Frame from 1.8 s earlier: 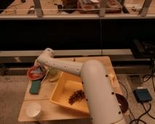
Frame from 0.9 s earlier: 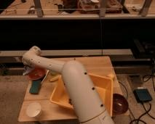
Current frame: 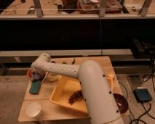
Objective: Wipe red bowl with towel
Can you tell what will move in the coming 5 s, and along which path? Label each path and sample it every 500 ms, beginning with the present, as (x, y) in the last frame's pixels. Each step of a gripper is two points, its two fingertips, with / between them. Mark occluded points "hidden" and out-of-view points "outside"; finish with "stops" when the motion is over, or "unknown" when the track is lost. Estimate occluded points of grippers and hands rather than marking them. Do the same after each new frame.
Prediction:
blue-grey towel: (37, 75) (38, 72) (34, 69) (31, 72) (30, 74) (37, 74) (38, 72) (36, 69) (33, 71) (30, 73) (32, 73)
robot's right gripper: (34, 70)/(33, 70) (40, 67)/(39, 67) (34, 63)/(33, 63) (28, 64)/(27, 64) (26, 68)/(26, 69) (35, 70)/(34, 70) (40, 67)/(39, 67) (35, 63)/(35, 63) (30, 63)/(29, 63) (25, 68)/(24, 68) (33, 69)/(32, 70)

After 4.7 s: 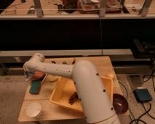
blue-grey towel: (29, 74) (34, 72) (39, 70) (37, 68) (31, 68) (29, 71) (34, 75) (38, 74) (34, 71) (31, 68) (29, 70)
robot's right gripper: (27, 69)/(26, 69) (38, 69)/(37, 69) (41, 65)/(40, 65) (38, 61)/(37, 61) (30, 62)/(29, 62) (28, 64)/(27, 65) (31, 70)/(30, 70) (39, 67)/(38, 68) (38, 62)/(37, 62) (30, 61)/(29, 62) (27, 63)/(26, 64)

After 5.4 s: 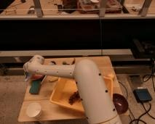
blue-grey towel: (29, 74) (36, 74) (36, 73) (34, 71) (32, 70) (30, 73) (36, 74) (36, 73) (35, 71) (33, 70) (29, 72)
robot's right gripper: (26, 68)/(25, 68) (34, 69)/(33, 70) (40, 67)/(39, 67) (37, 63)/(36, 63) (30, 64)/(29, 64) (27, 67)/(26, 68) (33, 70)/(32, 70) (40, 68)/(39, 69) (38, 64)/(37, 64) (31, 63)/(31, 63) (26, 65)/(25, 65)

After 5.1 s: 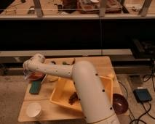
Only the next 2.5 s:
blue-grey towel: (29, 73) (33, 74) (37, 74) (37, 71) (35, 69) (29, 70)
robot's right gripper: (26, 66)/(25, 66) (30, 69)/(29, 69) (35, 68)/(34, 68) (38, 65)/(37, 65) (35, 62)/(34, 62) (28, 65)/(27, 65)

